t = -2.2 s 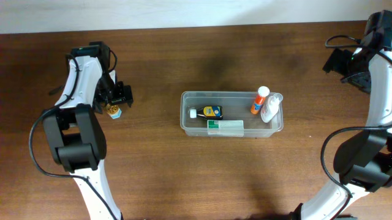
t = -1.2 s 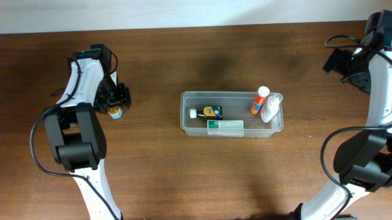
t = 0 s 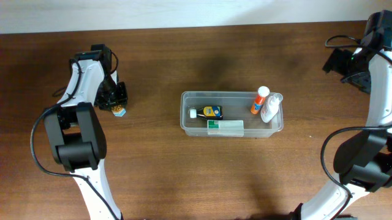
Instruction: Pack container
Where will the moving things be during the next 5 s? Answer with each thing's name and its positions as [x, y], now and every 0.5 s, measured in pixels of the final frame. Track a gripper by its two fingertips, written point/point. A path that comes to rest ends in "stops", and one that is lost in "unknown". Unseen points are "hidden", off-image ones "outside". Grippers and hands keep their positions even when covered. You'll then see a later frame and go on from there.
small jar with gold lid: [118, 110] [118, 111] [122, 106] [150, 88] [204, 92] [224, 99] [227, 105] [229, 112] [227, 118] [221, 122] [218, 122]
robot's left gripper: [113, 110]/[125, 107] [114, 113]/[125, 110] [112, 107]/[123, 104] [151, 78]/[162, 78] [208, 86]/[219, 90] [223, 95]/[233, 100] [236, 108]/[246, 114] [232, 110]/[242, 115] [224, 115]/[232, 122] [222, 119]/[230, 127] [215, 118]/[223, 126]

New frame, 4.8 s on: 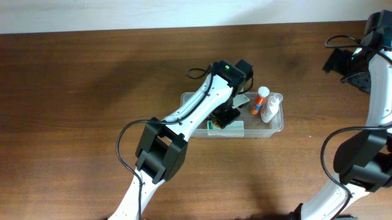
robot's left gripper: [217, 119]/[224, 127] [219, 119]/[226, 126] [218, 118]/[229, 128] [215, 98]/[233, 114] [162, 66]/[191, 76] [125, 99]/[161, 108] [127, 112]/[162, 120] [145, 95]/[173, 108] [130, 121]/[158, 131] [120, 136]/[150, 143] [105, 144]/[136, 148]

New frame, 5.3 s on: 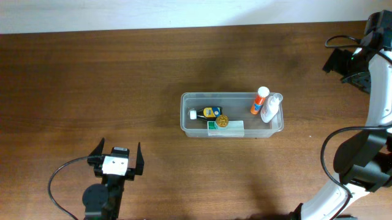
robot's right gripper: [328, 71]/[356, 87] [328, 71]/[356, 87] [328, 71]/[356, 87] [328, 71]/[356, 87] [327, 73]/[356, 88] [335, 60]/[372, 76] [308, 93]/[341, 105] [292, 127]/[323, 134] [280, 135]/[312, 136] [276, 138]/[306, 138] [279, 129]/[311, 128]

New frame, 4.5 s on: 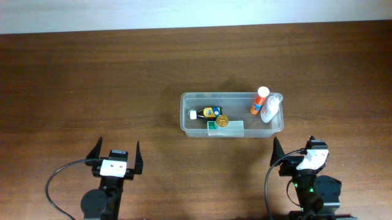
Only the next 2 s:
robot's right gripper: [276, 138]/[306, 138] [279, 129]/[311, 128] [276, 133]/[307, 132] stops

